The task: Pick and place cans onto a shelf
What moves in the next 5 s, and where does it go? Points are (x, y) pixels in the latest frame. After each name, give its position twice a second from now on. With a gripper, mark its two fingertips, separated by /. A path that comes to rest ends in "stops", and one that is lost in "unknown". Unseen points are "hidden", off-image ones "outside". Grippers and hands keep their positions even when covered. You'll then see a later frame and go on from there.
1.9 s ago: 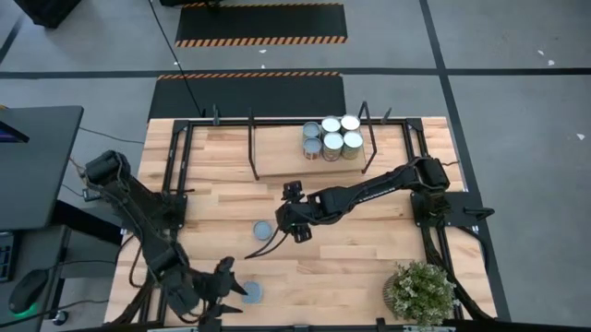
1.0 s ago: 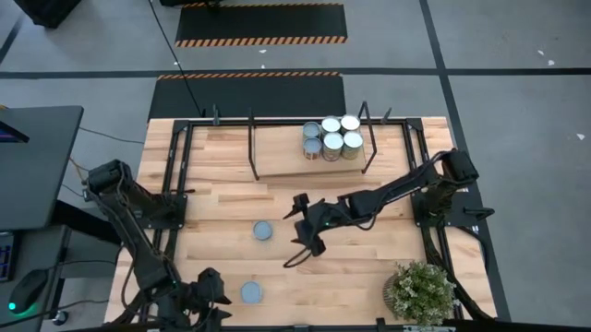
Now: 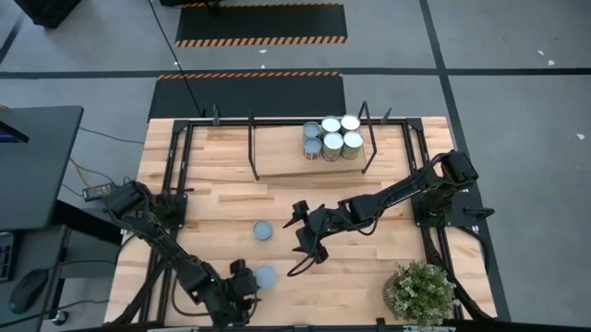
tall can with grey lid: (265, 277) (281, 252) (288, 245) (288, 246) (289, 246) (291, 247) (294, 244) (295, 240) (298, 218) (296, 181) (293, 161)
robot's left gripper: (260, 289)/(261, 301) (273, 261)/(275, 272) (274, 250)/(275, 261) (269, 243)/(271, 258) (279, 239)/(283, 261) (289, 236)/(292, 259) (291, 236)/(293, 254) (291, 234)/(294, 252) (294, 206)/(298, 224) (290, 164)/(298, 178) (287, 154)/(296, 168)
robot's right gripper: (293, 250)/(284, 228) (295, 256)/(286, 234) (298, 251)/(294, 228) (310, 243)/(309, 220) (309, 246)/(307, 224) (317, 240)/(316, 218) (315, 242)/(315, 220) (320, 243)/(320, 221) (323, 235)/(324, 213) stops

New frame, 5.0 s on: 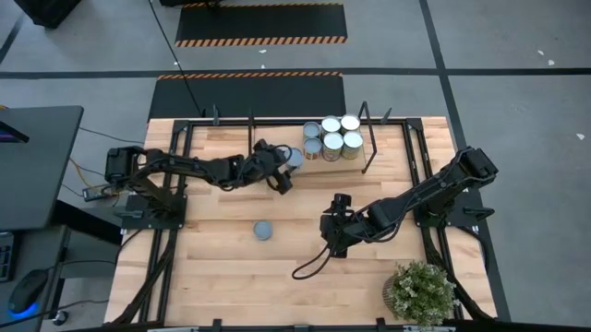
short can with blue-grey lid: (262, 231) (262, 231) (262, 231) (262, 231) (262, 231) (262, 231) (262, 231) (264, 231) (265, 231) (269, 220) (274, 204)
robot's left gripper: (287, 154)/(296, 168) (288, 143)/(297, 156) (286, 144)/(294, 156) (286, 143)/(295, 160) (291, 136)/(300, 156) (285, 173)/(285, 196) (260, 218)/(257, 240) (256, 216)/(256, 237) (264, 219)/(264, 240) (269, 219)/(269, 241) (272, 219)/(273, 236)

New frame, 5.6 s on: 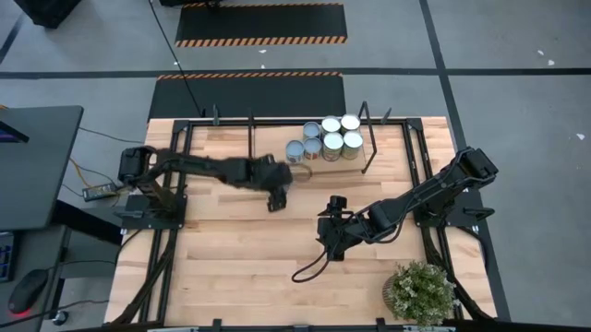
short can with blue-grey lid: (281, 184) (276, 167) (275, 163) stops
robot's left gripper: (281, 176)/(285, 193) (274, 161)/(281, 176) (274, 160)/(280, 175) (275, 158)/(280, 175) (275, 158)/(280, 175) (275, 158)/(280, 174) (274, 158)/(279, 174) (273, 151)/(279, 172) (275, 149)/(279, 170) (275, 143)/(280, 165) (270, 137)/(278, 158)

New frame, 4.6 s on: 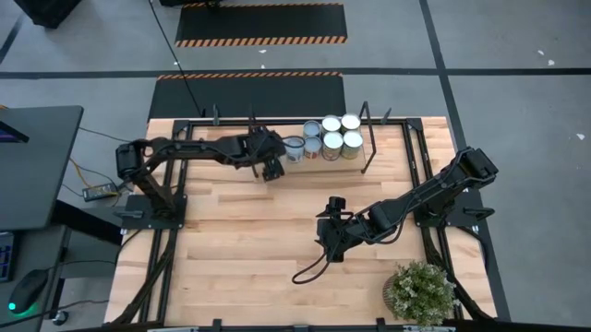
robot's left gripper: (272, 140)/(278, 161) (270, 138)/(278, 158) (270, 137)/(278, 157) (275, 144)/(282, 167) (259, 158)/(267, 180) (248, 162)/(254, 184) (237, 166)/(241, 187) (229, 164)/(234, 184) (223, 160)/(227, 180) stops
robot's right gripper: (316, 240)/(317, 217) (315, 240)/(316, 217) (315, 240)/(316, 217) (316, 234)/(316, 211) (320, 230)/(321, 207) (326, 222)/(327, 199) (341, 209)/(343, 186) (354, 193)/(358, 173) (359, 186)/(363, 168) stops

